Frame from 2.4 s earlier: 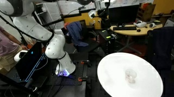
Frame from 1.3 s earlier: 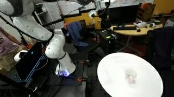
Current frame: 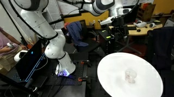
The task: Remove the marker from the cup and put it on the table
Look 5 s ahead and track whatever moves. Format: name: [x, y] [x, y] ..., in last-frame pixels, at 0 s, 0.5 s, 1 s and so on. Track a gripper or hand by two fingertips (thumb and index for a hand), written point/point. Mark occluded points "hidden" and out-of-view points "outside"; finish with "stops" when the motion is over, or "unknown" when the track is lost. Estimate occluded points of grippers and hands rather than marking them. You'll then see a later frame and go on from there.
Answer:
human hand on the left: [9, 46]/[13, 48] [10, 46]/[15, 49] [12, 47]/[16, 50] [13, 47]/[17, 50] [9, 46]/[13, 49] [5, 44]/[8, 48] [2, 43]/[4, 47] [3, 45]/[6, 48] [4, 47]/[7, 50] [4, 48]/[8, 52] [6, 50]/[9, 53]
gripper: [125, 41]/[117, 40] [126, 46]/[116, 45] [129, 48]/[116, 48] [129, 49]/[117, 49] [129, 52]/[117, 51] [129, 52]/[117, 51] [129, 56]/[117, 55] [131, 59]/[119, 57] [132, 62]/[121, 61] [131, 66]/[123, 64] [132, 68]/[125, 67]

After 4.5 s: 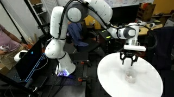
human hand on the left: [4, 48]/[8, 52] [6, 50]/[9, 53] [7, 51]/[10, 54] [7, 52]/[10, 55] [6, 52]/[10, 55] [6, 53]/[9, 56] [6, 54]/[9, 56] [5, 54]/[9, 57] [5, 54]/[9, 56] [4, 51]/[7, 54] [2, 48]/[5, 52]
gripper: [131, 65]/[123, 64] [132, 68]/[125, 67] [134, 69]/[127, 68] [136, 71]/[130, 70] [136, 73]/[130, 72] [135, 74]/[129, 73] [135, 76]/[129, 74] [135, 77]/[129, 75] [133, 78]/[130, 77] [133, 77]/[131, 77] [134, 75]/[132, 75]

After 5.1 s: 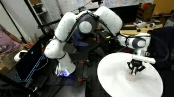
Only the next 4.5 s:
red and white marker: [133, 75] [131, 71] [129, 67] [129, 62] [127, 57] [125, 53] [126, 55] [127, 57] [127, 60] [127, 60]
human hand on the left: [1, 47]/[4, 51] [0, 45]/[1, 48] outside [2, 40]/[5, 44] [8, 41]/[11, 45] [13, 42]/[17, 45] [13, 43]/[16, 46] [11, 43]/[15, 45] [11, 42]/[14, 45] [5, 40]/[9, 43]
human hand on the right: [26, 47]/[30, 48] [26, 48]/[30, 48] [26, 48]/[30, 48] [27, 47]/[31, 48] [28, 46]/[32, 47] [29, 44]/[33, 45] [30, 44]/[33, 45] [30, 44]/[34, 45] [30, 44]/[34, 45] [29, 46]/[33, 47]
gripper: [135, 75]/[132, 74] [132, 71]/[130, 70] [130, 67]/[128, 66] [131, 60]/[129, 60] [129, 55]/[126, 55] [125, 52]/[123, 51] [126, 55]/[124, 54] [127, 57]/[125, 57] [129, 57]/[124, 56] [130, 56]/[123, 53]

